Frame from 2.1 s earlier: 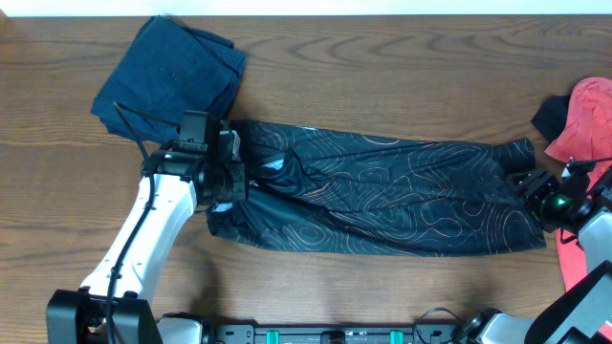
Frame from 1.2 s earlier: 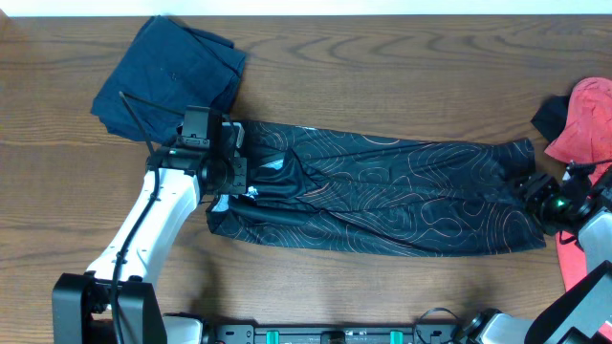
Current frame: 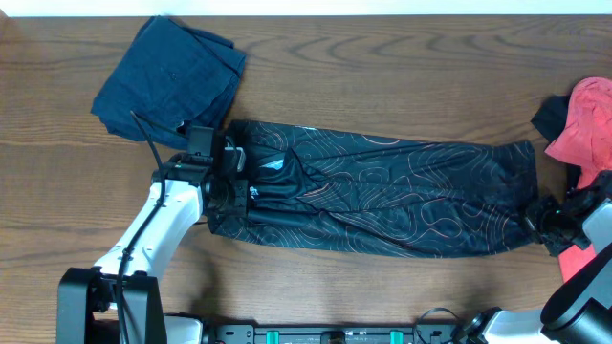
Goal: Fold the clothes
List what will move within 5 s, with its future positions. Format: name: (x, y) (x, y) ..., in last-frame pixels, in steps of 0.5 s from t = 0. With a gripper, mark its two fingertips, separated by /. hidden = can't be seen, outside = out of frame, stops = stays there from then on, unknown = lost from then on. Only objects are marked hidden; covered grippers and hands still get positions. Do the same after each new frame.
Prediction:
robot's left gripper: (234, 201)/(250, 202) (242, 198)/(245, 199) (242, 181)/(243, 181) (235, 158)/(236, 158) (222, 165)/(245, 165) (227, 168)/(228, 168) (252, 179)/(253, 179) (230, 178)/(247, 179) (216, 157)/(244, 160) stops
robot's right gripper: (523, 225)/(523, 225) (526, 221)/(526, 221) (526, 223)/(526, 223) (529, 230)/(529, 230) (527, 224)/(537, 240) (525, 221)/(537, 240) (525, 221)/(536, 240) (534, 204)/(547, 224) (536, 190)/(560, 212) (524, 200)/(547, 218) (519, 206)/(519, 207)

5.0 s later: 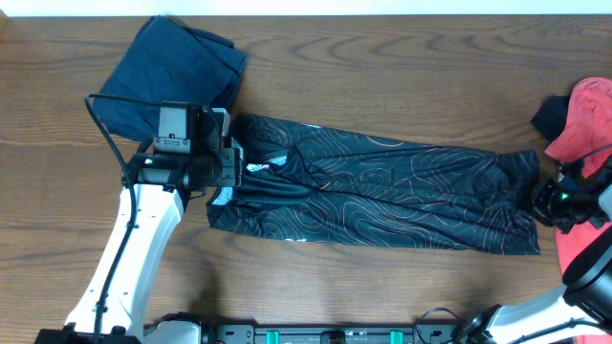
dark patterned cycling jersey: (366, 190) (366, 190) (359, 190) (353, 189) stops
robot's right gripper: (519, 206)/(519, 207) (542, 197)/(542, 197) (532, 187)/(532, 187) (470, 179)/(470, 179) (467, 172)/(479, 177) (487, 202)/(487, 203) (452, 226)/(452, 226) (452, 206)/(454, 207) (463, 173)/(486, 191) (458, 177)/(478, 196) (460, 152)/(462, 154)

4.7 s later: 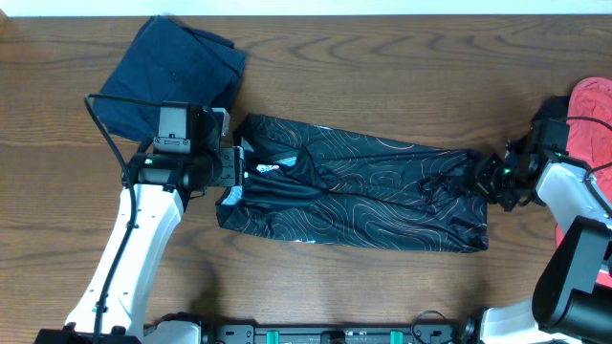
dark patterned cycling jersey: (348, 189) (350, 188) (349, 188) (349, 188) (349, 188) (348, 188) (348, 188) (348, 188) (354, 189) (382, 192) (371, 190)
robot's right gripper: (466, 180)/(468, 182) (456, 130)/(463, 139) (451, 166)/(460, 179) (451, 195)/(466, 202) (430, 225)/(430, 225) (414, 218)/(424, 221) (478, 183)/(491, 195) (476, 193)/(492, 208) (466, 199)/(466, 199) (508, 192)/(508, 192) (455, 184)/(455, 184)

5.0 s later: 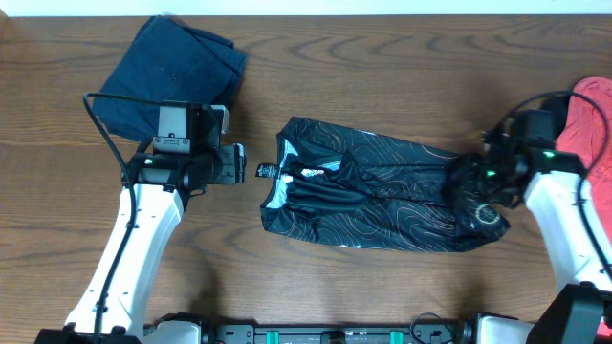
dark patterned cycling jersey: (371, 190) (358, 188) stops
robot's right gripper: (455, 184)/(455, 184) (411, 171)/(427, 176) (464, 186)/(469, 188) (433, 213)/(433, 213) (418, 203)/(424, 205) (450, 188)/(450, 188) (409, 129)/(409, 129) (436, 180)/(436, 180) (402, 141)/(402, 141) (416, 205)/(429, 211) (418, 225)/(427, 228)

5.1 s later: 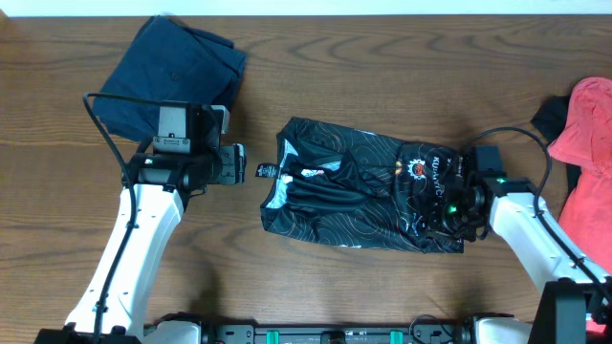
robot's left gripper: (216, 158)/(244, 160) (216, 158)/(244, 160) (216, 158)/(244, 160) (216, 158)/(244, 160) (216, 158)/(244, 160) (216, 158)/(244, 160) (218, 166)/(246, 168) (232, 175)/(258, 177) (235, 175)/(261, 177) (249, 177)/(276, 175) (276, 171)/(299, 173)
robot's right gripper: (418, 227)/(421, 228) (401, 234)/(423, 239) (415, 239)/(436, 244) (401, 225)/(401, 225) (389, 225)/(394, 227) (432, 238)/(432, 238) (457, 235)/(461, 237) (430, 153)/(431, 154) (381, 143)/(382, 143) (419, 147)/(423, 149) (427, 165)/(431, 167)

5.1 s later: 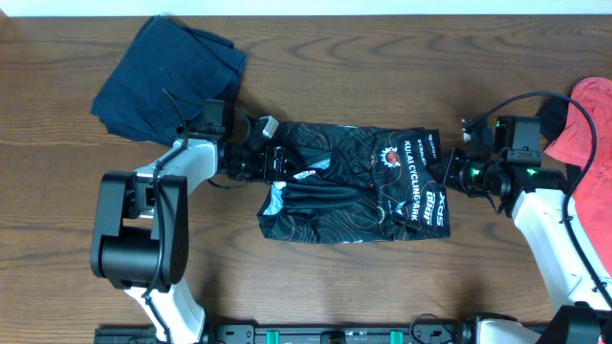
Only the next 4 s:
dark patterned cycling jersey: (354, 183) (355, 190) (327, 190) (310, 189) (328, 192) (326, 192) (327, 191) (332, 189) (337, 187)
robot's left gripper: (281, 173)/(301, 175) (302, 202)/(303, 202) (259, 179)/(260, 179) (316, 168)/(317, 169) (343, 190)/(363, 198) (294, 174)/(326, 182) (270, 166)/(304, 171) stops
robot's right gripper: (427, 166)/(432, 167) (428, 166)/(433, 167) (428, 165)/(433, 167) (427, 164)/(433, 167) (426, 165)/(434, 168) (391, 164)/(407, 164) (348, 195)/(357, 192) (378, 145)/(388, 145) (361, 162)/(371, 161)

